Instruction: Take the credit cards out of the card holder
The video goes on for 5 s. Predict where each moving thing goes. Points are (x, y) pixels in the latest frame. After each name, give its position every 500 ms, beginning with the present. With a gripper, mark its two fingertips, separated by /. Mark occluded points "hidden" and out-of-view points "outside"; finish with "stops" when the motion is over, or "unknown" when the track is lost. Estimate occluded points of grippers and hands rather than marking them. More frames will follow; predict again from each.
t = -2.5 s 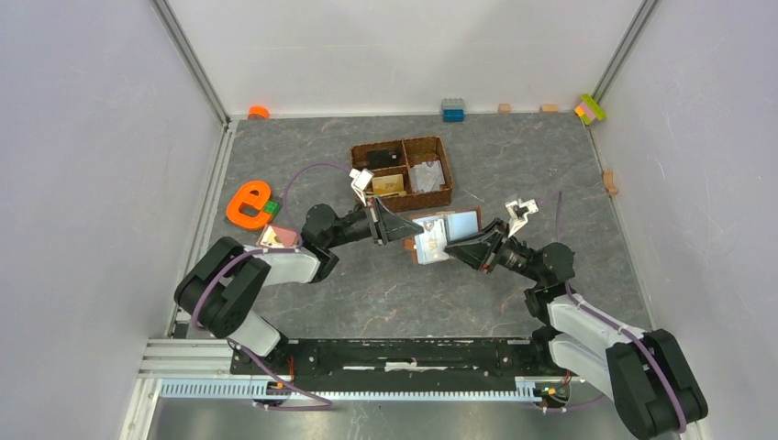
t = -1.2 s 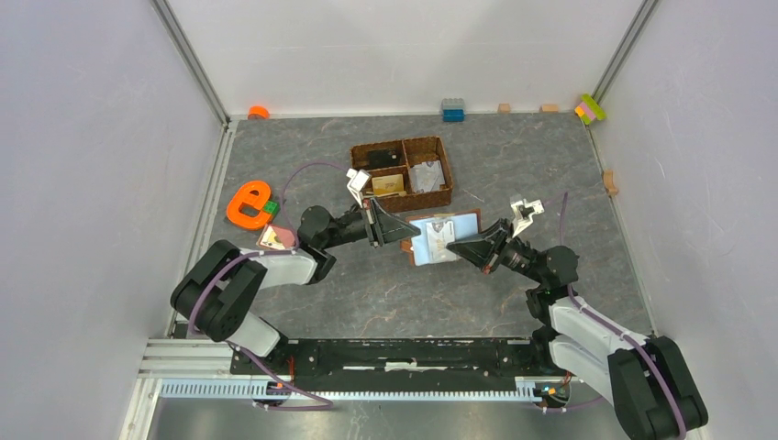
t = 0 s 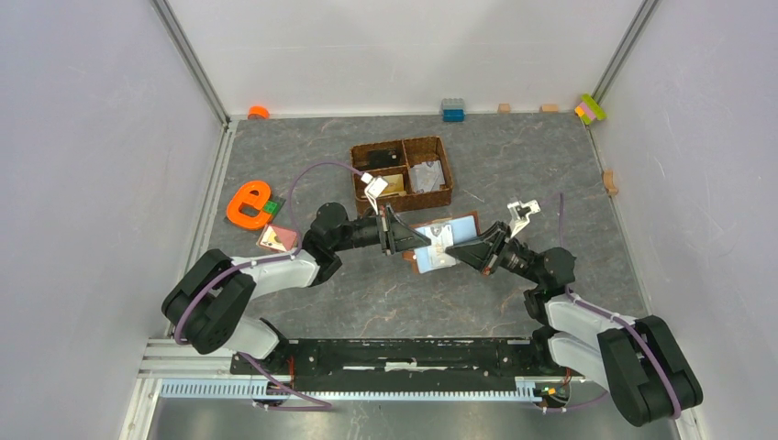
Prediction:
brown leather card holder: (445, 243) (445, 243) (444, 242) (432, 233) (399, 212) (378, 211) (368, 210) (372, 211) (399, 218) (418, 225) (415, 233)
white credit card: (441, 244) (441, 244) (443, 242) (460, 229) (464, 210) (436, 183) (422, 170) (425, 177) stops
robot's left gripper: (430, 240)/(430, 240) (430, 240)/(430, 240) (428, 238)/(428, 238) (421, 231)/(421, 231) (382, 213)/(382, 213) (357, 213)/(357, 213) (357, 213)/(357, 213) (358, 214)/(358, 214) (382, 218)/(382, 218) (403, 225)/(403, 225) (409, 228)/(409, 228)
robot's right gripper: (446, 248)/(446, 247) (446, 249)/(446, 247) (449, 246)/(449, 246) (467, 232)/(467, 232) (471, 216)/(471, 216) (438, 182)/(438, 182) (423, 164)/(423, 164) (420, 166)/(427, 167) (430, 198)/(451, 194) (446, 220)/(467, 215) (429, 231)/(443, 219)

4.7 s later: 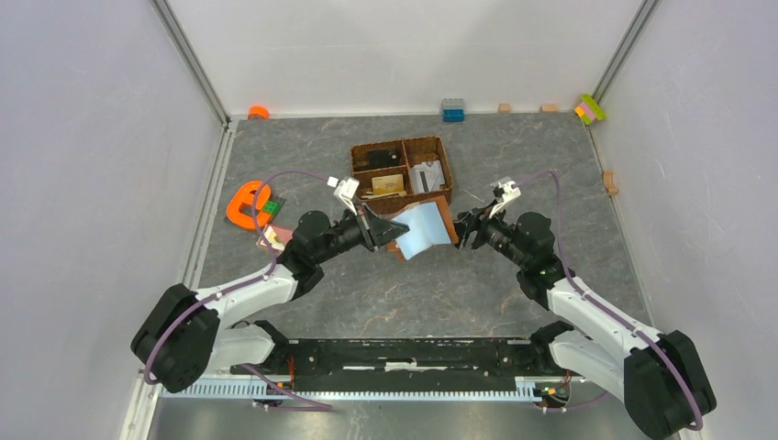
brown leather card holder: (423, 228) (407, 237) (410, 238) (413, 233) (421, 232) (425, 242) (428, 243) stops
robot's left gripper: (408, 226)/(408, 226) (410, 230)/(410, 230) (415, 230)/(415, 230) (403, 220)/(410, 222) (386, 221)/(399, 219) (385, 226)/(401, 222) (392, 231)/(408, 227) stops
robot's right gripper: (440, 223)/(457, 214) (422, 237)/(435, 223) (417, 241)/(422, 232) (417, 239)/(418, 236) (431, 235)/(432, 234) (432, 243)/(443, 243) (448, 232)/(459, 230) (437, 233)/(437, 233) (430, 228)/(430, 228) (428, 232)/(428, 232) (444, 236)/(444, 236)

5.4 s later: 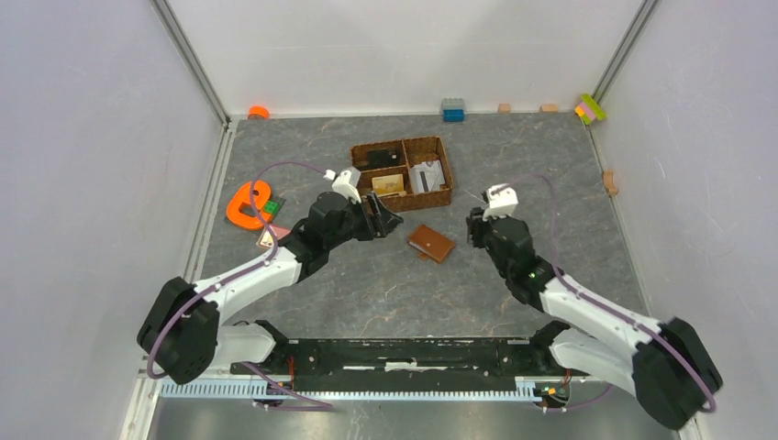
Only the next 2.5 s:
robot's left gripper: (384, 221)/(401, 219) (351, 215)/(381, 217) (318, 212)/(351, 212) (300, 212)/(335, 213) (275, 220)/(307, 220) (272, 209)/(304, 207)
robot's right gripper: (469, 217)/(482, 215) (508, 216)/(546, 216) (526, 212)/(563, 215) stops

